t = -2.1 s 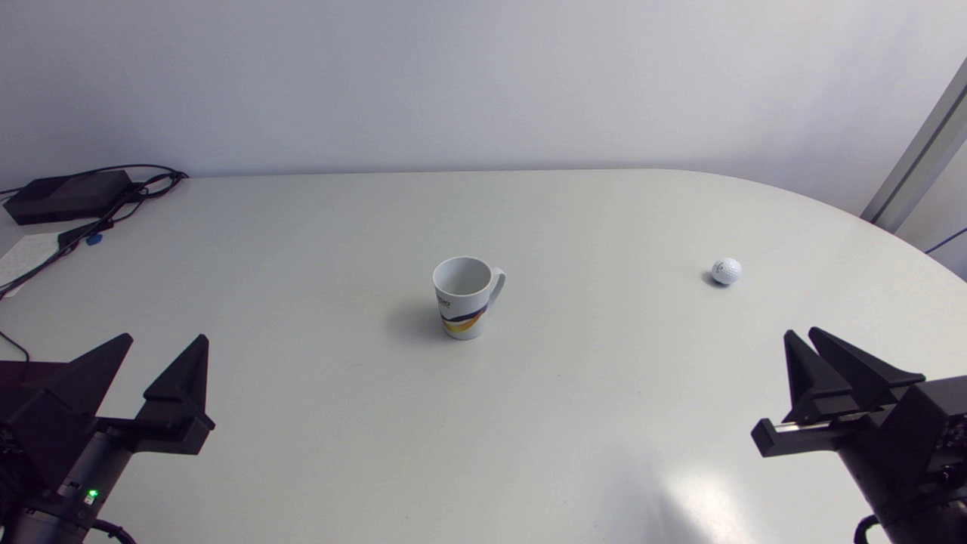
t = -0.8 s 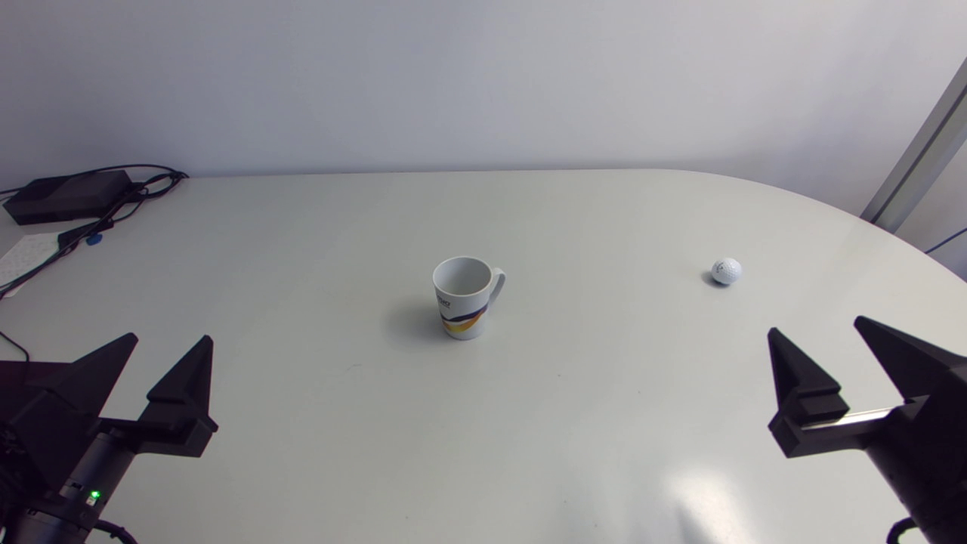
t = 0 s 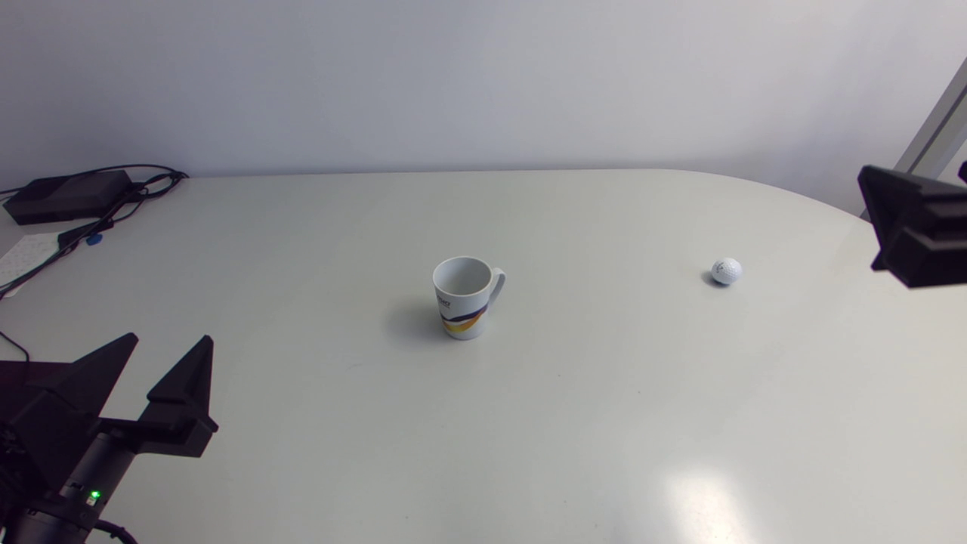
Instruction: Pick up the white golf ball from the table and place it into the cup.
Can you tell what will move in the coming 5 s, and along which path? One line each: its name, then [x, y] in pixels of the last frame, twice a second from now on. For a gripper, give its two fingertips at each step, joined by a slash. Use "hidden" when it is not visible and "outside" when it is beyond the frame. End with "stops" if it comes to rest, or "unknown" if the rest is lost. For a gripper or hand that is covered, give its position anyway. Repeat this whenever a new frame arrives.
robot's right gripper: [845, 180]/[953, 175] [808, 174]/[891, 187] [771, 210]/[838, 229] [740, 224]/[800, 237] [723, 241]/[779, 247] [705, 267]/[755, 273] [708, 271]/[755, 277] [710, 272]/[747, 276] [706, 275]/[738, 278] [701, 283]/[725, 284] [701, 272]/[728, 271]

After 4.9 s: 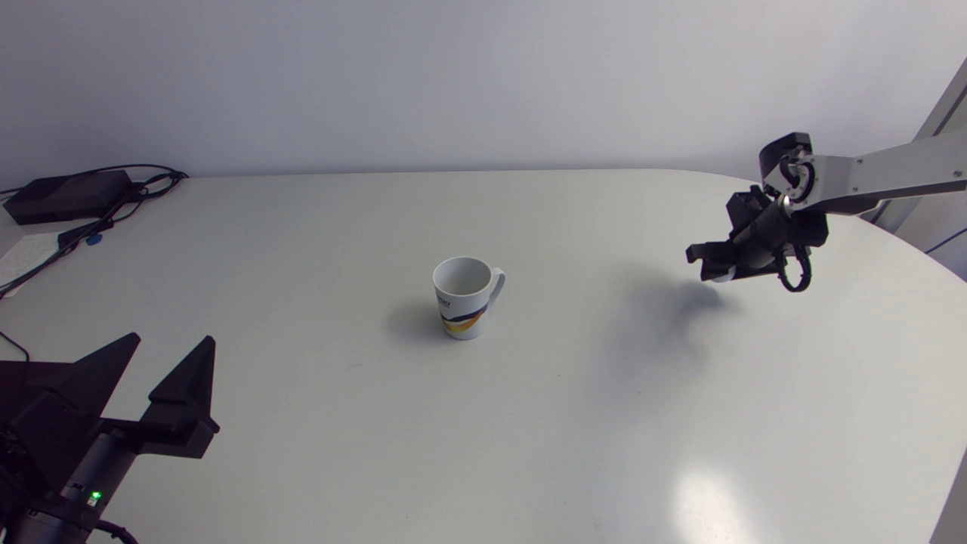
white golf ball: [721, 269] hidden hidden hidden hidden hidden hidden hidden hidden [461, 301] hidden
robot's right gripper: [701, 281]/[727, 280] [658, 225]/[686, 219] [551, 231]/[577, 217] [482, 260]/[505, 244] [449, 275]/[471, 258] [445, 283]/[467, 267] [447, 292]/[469, 276] [444, 278]/[482, 251] [555, 198]/[608, 177] [687, 222]/[760, 208] [758, 273]/[848, 261]

